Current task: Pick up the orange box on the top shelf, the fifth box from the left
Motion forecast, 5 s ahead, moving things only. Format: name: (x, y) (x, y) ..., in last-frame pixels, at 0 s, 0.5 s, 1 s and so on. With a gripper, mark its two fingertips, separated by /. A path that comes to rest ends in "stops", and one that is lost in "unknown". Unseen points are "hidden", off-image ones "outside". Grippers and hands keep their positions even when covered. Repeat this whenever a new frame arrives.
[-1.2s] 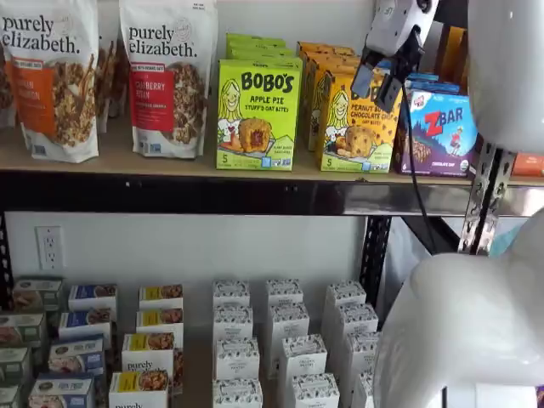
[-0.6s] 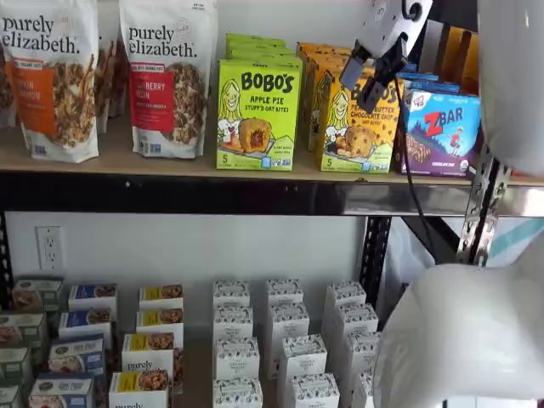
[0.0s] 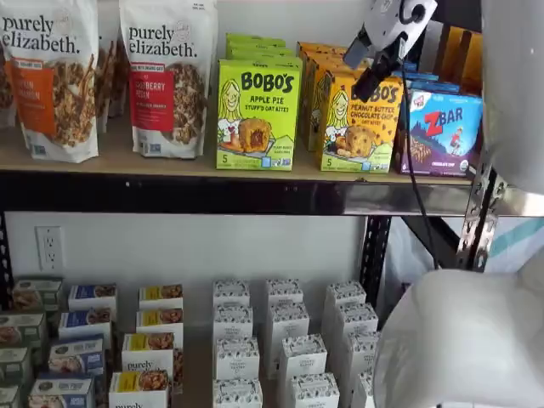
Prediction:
robot gripper: (348, 65)/(359, 98) (354, 54)/(361, 88) (352, 52)/(359, 85) (353, 59)/(360, 92) (356, 69)/(367, 101) (359, 75)/(371, 107) (360, 79)/(374, 112) (361, 82)/(376, 115) stops

